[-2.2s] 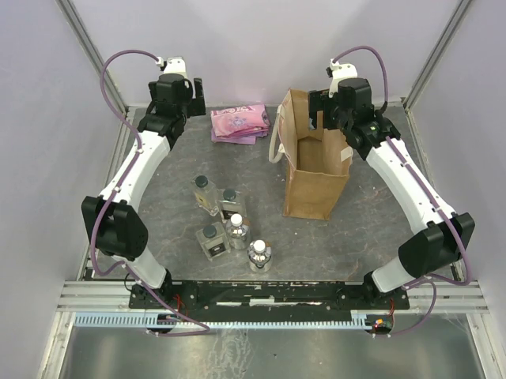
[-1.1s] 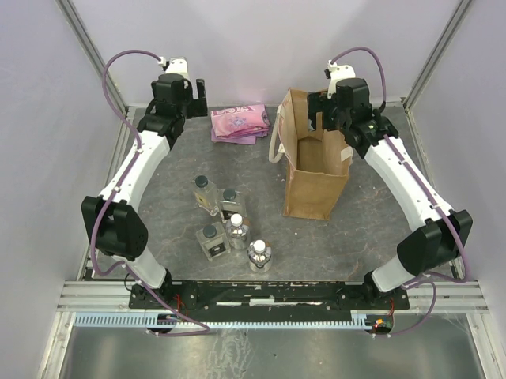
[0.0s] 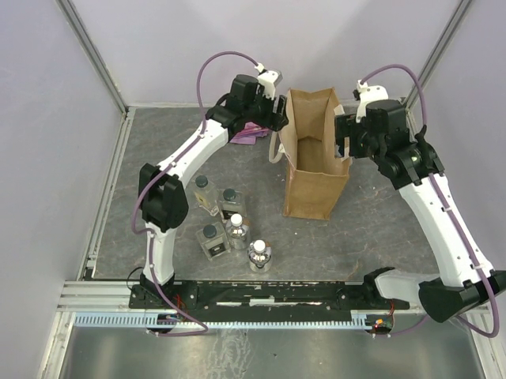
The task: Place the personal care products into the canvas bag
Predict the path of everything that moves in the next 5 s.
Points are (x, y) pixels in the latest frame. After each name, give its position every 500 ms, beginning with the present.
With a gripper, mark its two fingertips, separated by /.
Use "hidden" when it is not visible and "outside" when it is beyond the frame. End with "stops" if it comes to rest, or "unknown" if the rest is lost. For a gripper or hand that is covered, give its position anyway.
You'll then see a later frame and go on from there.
brown canvas bag: (313, 155) (307, 153) (295, 151) (290, 151) (289, 151) (289, 152) (289, 152) (288, 153) (289, 156) (291, 157) (289, 162)
silver bottle with white cap: (259, 257) (259, 257) (259, 257) (259, 257) (259, 257) (259, 257) (266, 251) (279, 218) (287, 165) (290, 121) (283, 131)
robot's left gripper: (272, 115)/(288, 122) (274, 124)/(274, 124) (257, 124)/(257, 124) (253, 126)/(253, 126) (252, 128)/(252, 128) (251, 128)/(251, 128) (251, 128)/(251, 128) (251, 130)/(251, 130) (251, 131)/(251, 131) stops
robot's right gripper: (337, 143)/(366, 139) (307, 178)/(332, 166) (278, 224)/(297, 203) (258, 257)/(272, 233) (254, 262)/(265, 242) (254, 254)/(261, 243) (256, 251)/(261, 243) (277, 219)/(285, 211) (305, 129)/(316, 124) (289, 101)/(298, 97) (277, 109)/(286, 106)

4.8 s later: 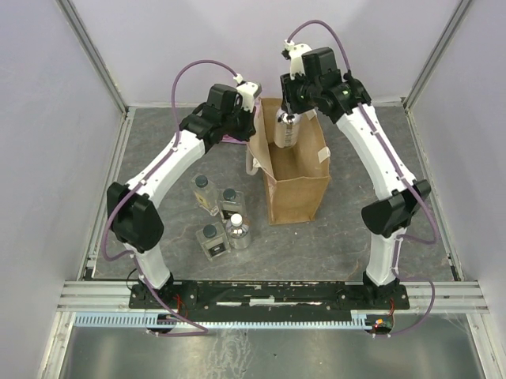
silver bottle with white cap: (287, 127) (278, 137) (281, 151) stops
robot's right gripper: (283, 106)/(291, 103) (274, 119)/(282, 116) (275, 135)/(283, 132) (269, 128)/(287, 121) (270, 128)/(292, 116) (266, 203)/(287, 184) (241, 225)/(258, 207) (229, 228)/(245, 212) (231, 229)/(244, 216) stops

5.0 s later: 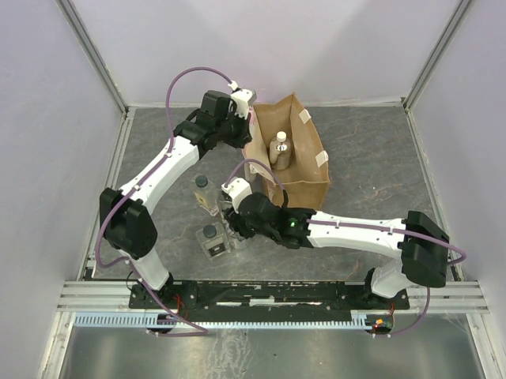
silver bottle with white cap: (238, 232) (238, 232) (242, 230) (259, 210) (280, 161) (289, 140) (288, 161) (288, 172) (287, 171) stops
robot's right gripper: (230, 226)/(241, 216) (231, 224)/(239, 216) (238, 224)/(245, 217) (252, 201)/(260, 193) (272, 141)/(283, 134) (282, 117)/(293, 111) (284, 144)/(293, 140) (282, 161)/(290, 157) (282, 161)/(291, 157) (282, 151)/(290, 147) (281, 150)/(289, 147)

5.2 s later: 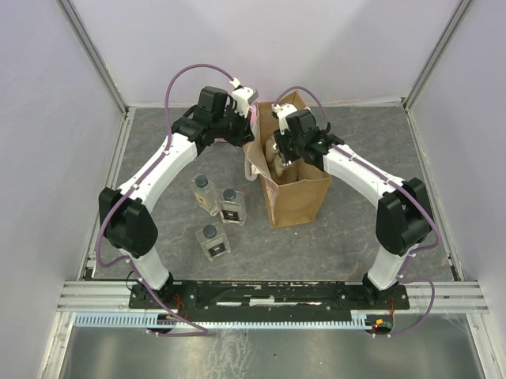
robot's right gripper: (282, 153)/(289, 149) (278, 136)/(298, 127) (262, 160)/(280, 141) (247, 193)/(258, 171) (235, 193)/(243, 168) (227, 194)/(234, 168) (224, 205)/(228, 180) (226, 214)/(230, 190) (225, 214)/(227, 192) (226, 210)/(227, 195) (227, 210)/(229, 196)

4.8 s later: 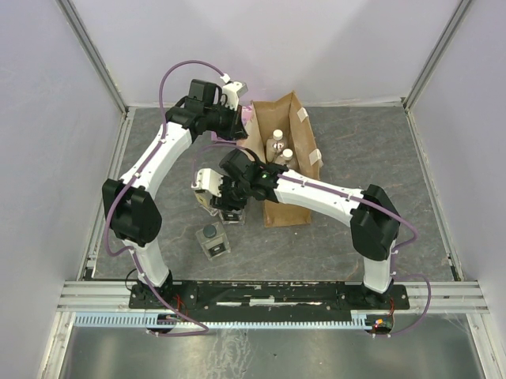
clear square bottle with black label: (232, 208) (243, 207) (253, 162) (277, 134) (281, 158) (281, 171) (281, 178) (282, 180) (283, 176) stops
robot's right gripper: (226, 210)/(227, 195) (236, 207)/(241, 193) (250, 156)/(260, 143) (278, 121)/(291, 109) (277, 148)/(289, 138) (274, 178)/(282, 168) (272, 178)/(278, 166) (274, 178)/(279, 166) (275, 176)/(280, 164) (274, 166)/(285, 149) (272, 149)/(289, 125)

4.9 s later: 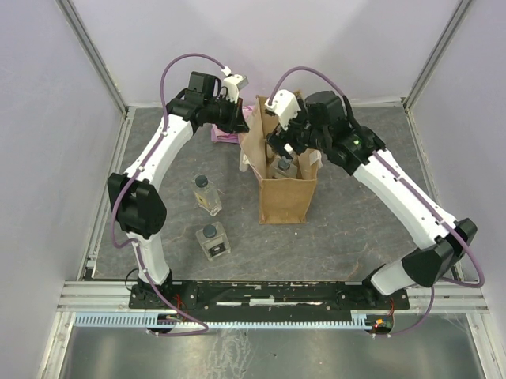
clear square bottle with black label: (213, 241) (213, 241) (213, 241) (213, 241) (215, 241) (217, 242) (215, 244) (222, 242) (239, 202) (266, 150) (282, 158)
robot's right gripper: (272, 149)/(289, 125) (238, 187)/(248, 158) (224, 231)/(224, 201) (212, 251)/(205, 223) (209, 252)/(202, 227) (217, 254)/(209, 232) (214, 251)/(208, 236) (218, 249)/(214, 234) (237, 210)/(240, 193) (267, 149)/(275, 134) (282, 154)/(288, 140)

